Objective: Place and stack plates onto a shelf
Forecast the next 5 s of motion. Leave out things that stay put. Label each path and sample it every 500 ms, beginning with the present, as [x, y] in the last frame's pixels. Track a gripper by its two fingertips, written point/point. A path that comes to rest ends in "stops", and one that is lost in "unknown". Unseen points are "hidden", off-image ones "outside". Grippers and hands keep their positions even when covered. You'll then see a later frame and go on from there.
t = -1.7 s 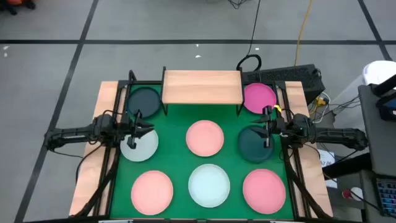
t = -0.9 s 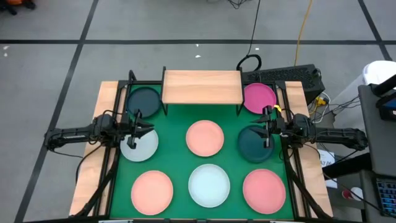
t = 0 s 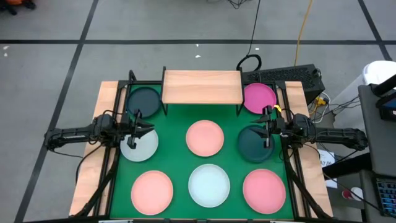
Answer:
robot's right gripper: [248, 130]/[248, 124] [248, 130]/[248, 124] [248, 130]/[248, 124] [248, 130]/[248, 124] [248, 130]/[248, 124] [248, 130]/[248, 124] [248, 130]/[248, 124] [248, 130]/[248, 124] [252, 127]/[252, 122] [259, 125]/[258, 119] [235, 130]/[235, 124]

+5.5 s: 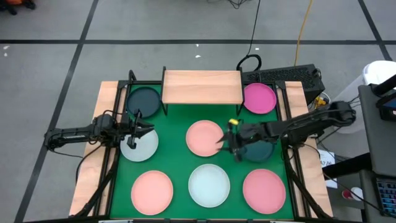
light pink plate: [205, 138] [205, 138] [209, 133] [218, 111] [224, 81] [222, 77] stops
robot's left gripper: [154, 126]/[154, 129] [154, 126]/[154, 129] [154, 126]/[154, 129] [154, 126]/[154, 129] [154, 126]/[154, 129] [154, 126]/[154, 129] [154, 126]/[154, 129] [154, 126]/[154, 129] [153, 125]/[152, 127] [139, 115]/[138, 118] [131, 103]/[130, 106]
robot's right gripper: [215, 150]/[214, 145] [215, 156]/[214, 151] [216, 151]/[215, 147] [210, 146]/[209, 146] [219, 89]/[219, 89] [215, 97]/[215, 97] [212, 95]/[214, 91] [222, 101]/[223, 95] [226, 121]/[226, 114] [234, 122]/[233, 116] [237, 121]/[236, 115]

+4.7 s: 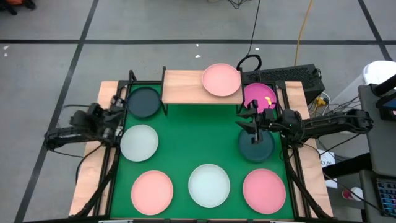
robot's left gripper: [124, 110]/[123, 114] [146, 97]/[147, 100] [141, 114]/[143, 117] [148, 114]/[150, 116] [147, 114]/[149, 116] [147, 116]/[149, 118] [150, 118]/[152, 119] [150, 119]/[152, 121] [150, 120]/[152, 122] [150, 118]/[152, 120] [148, 120]/[149, 122]

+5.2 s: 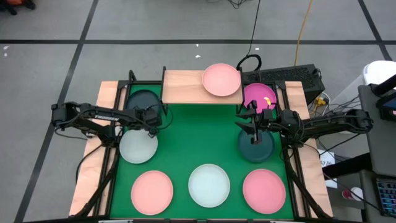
dark teal plate: [143, 105] [143, 105] [142, 106] [144, 106] [149, 95] [165, 72] [184, 66] [199, 71] [214, 76] [220, 78] [220, 78]
robot's left gripper: [148, 120]/[149, 122] [150, 119]/[150, 119] [150, 119]/[151, 120] [150, 111]/[151, 113] [153, 102]/[154, 103] [171, 81]/[171, 83] [201, 74]/[201, 76] [219, 80]/[220, 82] [223, 87]/[224, 89] stops
robot's right gripper: [236, 122]/[235, 115] [236, 122]/[235, 116] [236, 122]/[235, 116] [235, 122]/[235, 116] [235, 122]/[235, 116] [236, 122]/[235, 115] [252, 117]/[251, 111] [258, 117]/[257, 111] stops

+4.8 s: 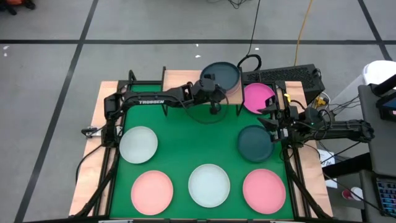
robot's left gripper: [225, 90]/[225, 92] [225, 91]/[226, 92] [225, 91]/[225, 92] [225, 90]/[226, 94] [226, 90]/[227, 97] [203, 100]/[203, 108] [180, 117]/[181, 125] [175, 126]/[176, 133] stops
robot's right gripper: [258, 117]/[257, 110] [258, 117]/[257, 110] [258, 117]/[257, 110] [258, 117]/[257, 110] [258, 117]/[257, 110] [258, 117]/[257, 111] [257, 117]/[256, 111] [249, 122]/[248, 115] [239, 124]/[239, 119] [243, 131]/[244, 125] [251, 123]/[254, 119]

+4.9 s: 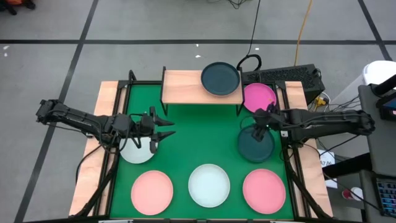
magenta plate: [259, 98] [259, 98] [259, 98] [259, 98] [265, 93] [253, 87] [237, 80] [220, 73] [222, 72] [223, 72] [222, 76]
robot's right gripper: [251, 124]/[254, 120] [252, 119]/[255, 115] [252, 116]/[255, 112] [254, 113]/[256, 110] [257, 108]/[257, 108] [241, 90]/[241, 90] [217, 89]/[217, 89] [217, 91]/[217, 91] [219, 91]/[219, 90] stops

